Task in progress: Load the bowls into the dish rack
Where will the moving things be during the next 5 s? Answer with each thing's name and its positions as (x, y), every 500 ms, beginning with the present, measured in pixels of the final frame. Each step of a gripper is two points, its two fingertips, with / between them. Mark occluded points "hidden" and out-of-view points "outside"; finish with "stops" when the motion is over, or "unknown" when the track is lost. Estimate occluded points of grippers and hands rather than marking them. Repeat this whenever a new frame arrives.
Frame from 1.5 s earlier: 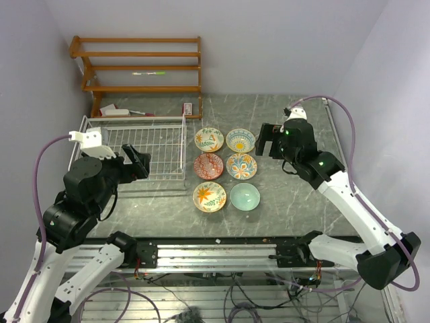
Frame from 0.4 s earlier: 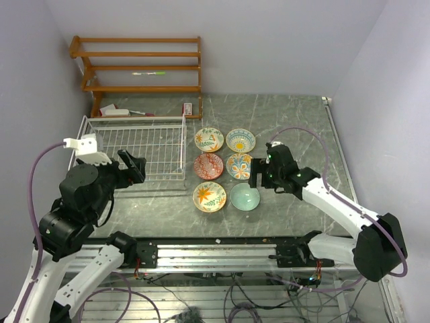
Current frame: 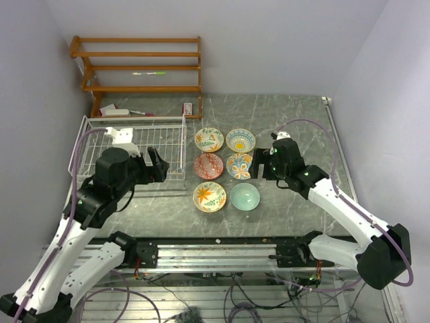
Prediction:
cream bowl with orange flower: (209, 197) (209, 197) (209, 197) (209, 197) (208, 197) (207, 195) (215, 177) (179, 142) (156, 134) (168, 133) (171, 135)
robot's left gripper: (144, 164)/(168, 164) (176, 166)/(198, 170) (204, 191)/(223, 199) (214, 201)/(228, 210) (215, 204)/(222, 209) (218, 204)/(220, 206) (227, 191)/(227, 191) (185, 137)/(185, 137) (159, 131)/(159, 131) (170, 126)/(170, 125) (171, 128)/(171, 128)
robot's right gripper: (250, 170)/(270, 170) (252, 158)/(273, 159) (261, 152)/(282, 155) (263, 154)/(284, 157) (263, 156)/(284, 159) (264, 156)/(285, 159) (264, 156)/(285, 159) (262, 157)/(282, 160) (260, 159)/(279, 161) stops

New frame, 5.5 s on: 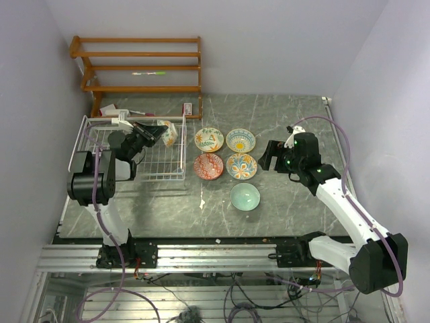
cream bowl with orange flower: (167, 133) (159, 134) (160, 135) (159, 137) (159, 138) (160, 137) (160, 137) (160, 137) (155, 138) (140, 143) (120, 143)
robot's left gripper: (166, 127)/(166, 127) (154, 135)/(155, 132) (152, 141)/(155, 136) (142, 146)/(149, 137) (138, 136)/(153, 125) (147, 131)/(167, 125) (146, 134)/(165, 129) (148, 132)/(166, 128) (149, 131)/(160, 128) (129, 137)/(141, 133) (109, 139)/(119, 133)

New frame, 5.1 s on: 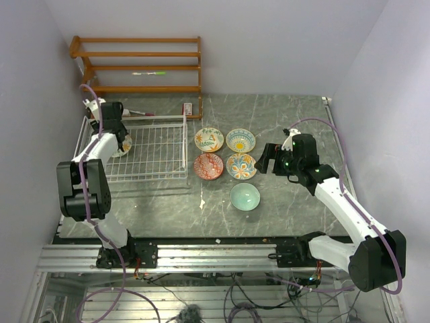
cream bowl with orange flower: (118, 143) (112, 139) (112, 138) (112, 140) (109, 141) stops
robot's left gripper: (106, 139)/(117, 132) (98, 136)/(108, 128) (100, 133)/(110, 126) (100, 136)/(111, 130) (99, 137)/(110, 131) (100, 133)/(110, 128) (97, 133)/(107, 127) (93, 136)/(111, 126) (97, 125)/(117, 114) (168, 129)/(191, 131) (211, 159)/(229, 171)
robot's right gripper: (255, 165)/(274, 166) (254, 166)/(272, 168) (253, 166)/(271, 169) (253, 166)/(271, 168) (253, 166)/(271, 168) (253, 166)/(271, 168) (253, 166)/(271, 168) (253, 166)/(271, 168) (253, 165)/(271, 167) (258, 159)/(277, 163) (265, 155)/(285, 160)

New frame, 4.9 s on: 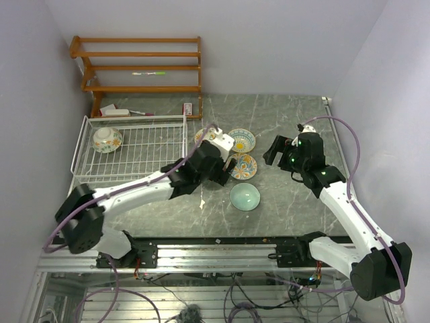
red bowl with blue zigzag exterior: hidden (208, 166) (210, 166) (209, 165) (208, 158) (206, 124) (170, 126) (173, 138) (169, 133) (159, 130) (153, 135)
robot's left gripper: (211, 158)/(229, 170) (211, 168)/(225, 179) (211, 167)/(221, 174) (213, 172)/(218, 176) (222, 175)/(222, 175) (210, 129)/(210, 129) (169, 124)/(169, 124) (173, 132)/(173, 131) (169, 128)/(169, 128) (154, 133)/(155, 132) (148, 150)/(151, 146)

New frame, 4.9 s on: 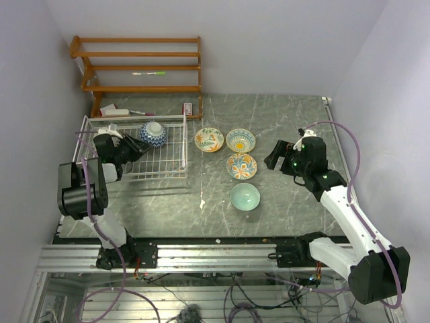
red bowl with blue zigzag exterior: (153, 135) (153, 137) (153, 137) (153, 137) (152, 137) (141, 138) (136, 139) stops
robot's left gripper: (149, 147)/(151, 144) (140, 153)/(145, 148) (140, 135)/(152, 127) (154, 131)/(169, 126) (148, 130)/(163, 126) (133, 132)/(151, 127) (129, 125)/(150, 118) (183, 121)/(205, 125) (214, 129)/(230, 139) (212, 146)/(226, 156) (213, 148)/(219, 152)

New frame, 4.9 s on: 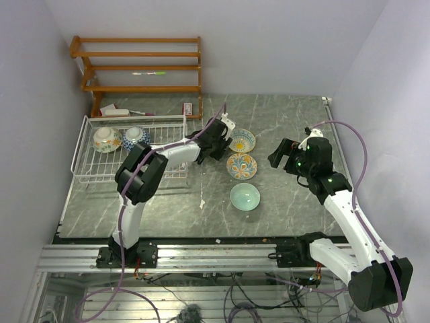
cream bowl with green leaves: hidden hidden (216, 126) (182, 128) (166, 130) (170, 136) (167, 136) (163, 134) (160, 136) stops
robot's left gripper: (212, 147)/(221, 153) (218, 146)/(218, 146) (226, 132)/(226, 132) (173, 123)/(173, 123) (165, 124)/(165, 124) (170, 129)/(170, 129) (168, 130)/(168, 130) (157, 137)/(159, 134) (152, 144)/(155, 138) (143, 151)/(149, 143) (138, 136)/(152, 125)

